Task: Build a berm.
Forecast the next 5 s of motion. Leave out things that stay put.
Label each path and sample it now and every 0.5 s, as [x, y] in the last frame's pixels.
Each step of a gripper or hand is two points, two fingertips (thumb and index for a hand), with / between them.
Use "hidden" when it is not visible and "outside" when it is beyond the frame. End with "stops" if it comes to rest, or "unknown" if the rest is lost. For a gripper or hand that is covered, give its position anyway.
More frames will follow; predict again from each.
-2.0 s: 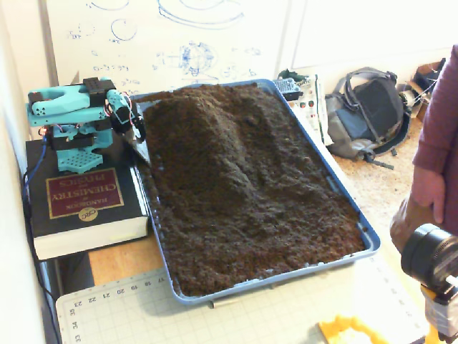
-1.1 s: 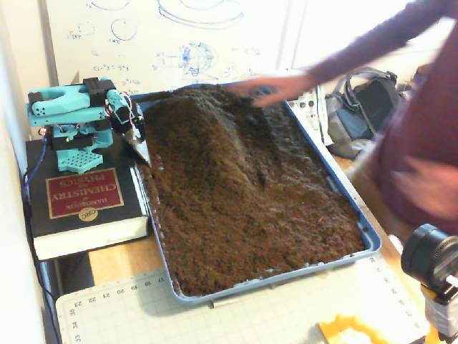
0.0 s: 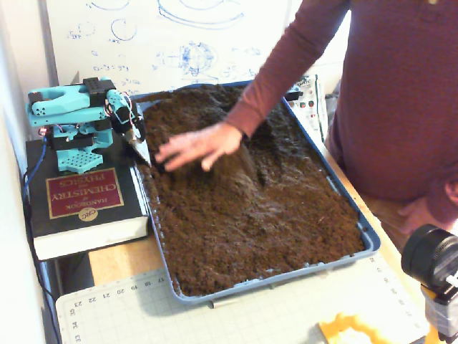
hand on the left: [205, 169]/[166, 168] [252, 216]/[207, 218] [258, 186]/[223, 188] [259, 143]/[230, 143] [230, 136]/[195, 135] [249, 164]/[212, 166] [245, 181]/[208, 184] [214, 150]/[181, 146] [215, 136]/[183, 130] [242, 151]/[209, 150] [269, 167]/[235, 170]

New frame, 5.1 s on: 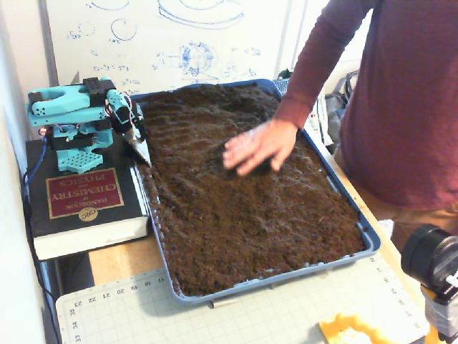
robot gripper with metal scoop: [150, 166]/[145, 143] [150, 166]/[145, 143] [150, 166]/[145, 143] [150, 166]/[145, 143] [153, 165]/[147, 143] [156, 165]/[150, 143] [159, 165]/[153, 143] [169, 162]/[165, 142] [191, 151]/[186, 131] [199, 138]/[193, 117] [187, 138]/[179, 117]
hand on the left: [275, 170]/[240, 174] [290, 197]/[288, 201] [325, 175]/[329, 182] [421, 157]/[430, 164] outside outside outside outside outside outside outside

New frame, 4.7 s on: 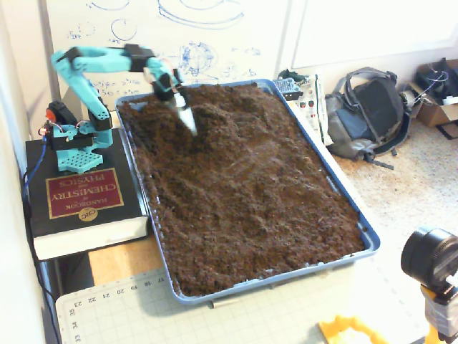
robot gripper with metal scoop: [196, 134]/[190, 113] [181, 140]/[173, 120] [166, 147]/[156, 128] [165, 151]/[156, 133] [174, 151]/[166, 134] [193, 146]/[186, 128] [218, 132]/[212, 110] [203, 123]/[199, 98] [160, 176]/[157, 153] [169, 185]/[166, 162] [177, 195]/[174, 172]

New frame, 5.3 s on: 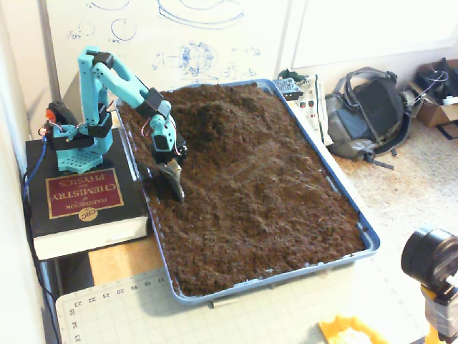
robot gripper with metal scoop: [182, 201]/[179, 178] [188, 199]/[186, 177] [193, 197]/[193, 175] [218, 184]/[214, 164] [238, 170]/[231, 151] [244, 149]/[238, 127] [249, 122]/[245, 97] [259, 132]/[257, 106] [272, 152]/[269, 125] [270, 158]/[266, 135] [258, 155]/[251, 136]

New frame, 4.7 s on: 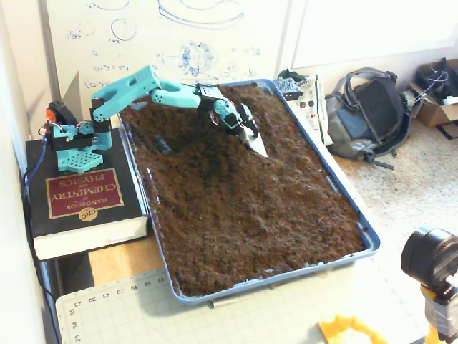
robot gripper with metal scoop: [267, 157]/[260, 136] [253, 153]/[245, 135] [248, 153]/[240, 133] [254, 146]/[246, 126] [261, 140]/[253, 119] [257, 134]/[248, 113] [245, 128]/[237, 108] [233, 122]/[225, 102] [271, 138]/[262, 115] [284, 156]/[275, 131] [273, 171]/[266, 146]

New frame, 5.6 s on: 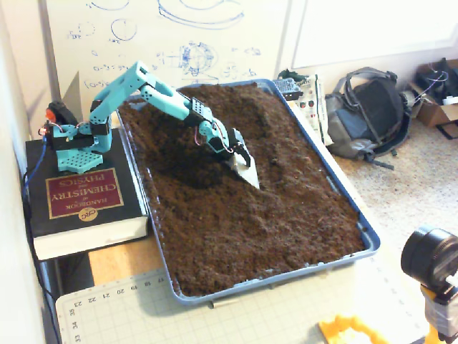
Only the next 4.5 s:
robot gripper with metal scoop: [259, 189]/[254, 164] [247, 175]/[243, 150] [235, 161]/[231, 137] [253, 165]/[246, 143] [266, 170]/[257, 149] [250, 169]/[241, 149] [241, 162]/[233, 140] [263, 126]/[259, 100] [233, 126]/[226, 107] [226, 123]/[219, 105]

